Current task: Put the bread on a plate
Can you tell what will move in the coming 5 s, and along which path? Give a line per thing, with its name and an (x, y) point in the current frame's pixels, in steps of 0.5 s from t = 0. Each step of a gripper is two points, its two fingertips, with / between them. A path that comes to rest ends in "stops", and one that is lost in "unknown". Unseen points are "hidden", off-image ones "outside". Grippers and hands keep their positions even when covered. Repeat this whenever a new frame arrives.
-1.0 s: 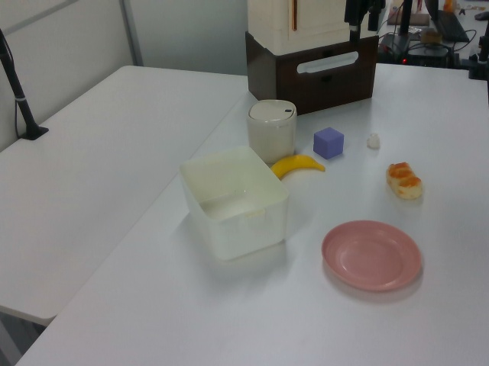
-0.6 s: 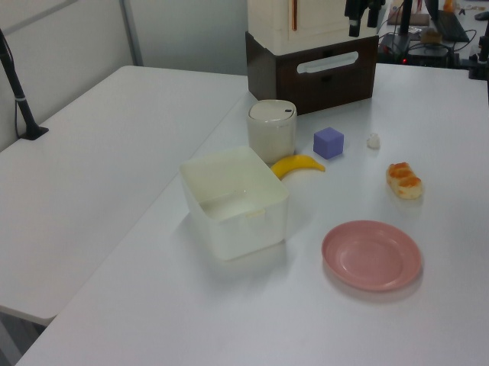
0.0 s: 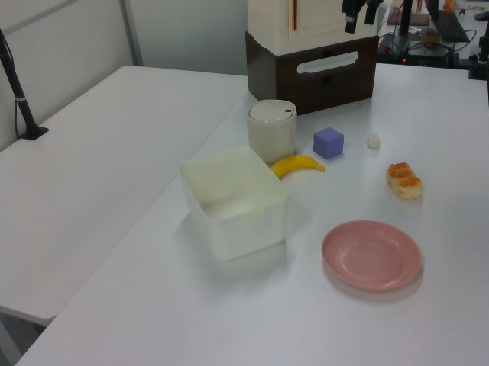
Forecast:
gripper: (369, 25)/(351, 33) (368, 35)/(350, 44) (381, 24)/(364, 32) (364, 36)/(347, 46) (355, 55)/(338, 68) (373, 76)/(353, 89) (386, 105)/(362, 116) (394, 144)/(371, 160) (398, 167)/(374, 183) (402, 157)/(377, 169) (411, 159)/(390, 170)

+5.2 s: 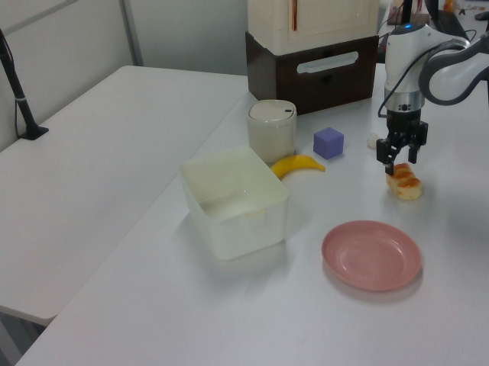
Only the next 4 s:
bread loaf: (403, 181) (399, 179) (378, 160) (382, 209) (358, 247) stops
gripper: (411, 162)/(390, 173) (400, 172)/(395, 175) (376, 150)/(372, 152) (372, 192)/(370, 195) (353, 228)/(340, 244) (355, 171)/(335, 192) (376, 79)/(365, 94) (380, 55)/(372, 67) (383, 48)/(372, 57)

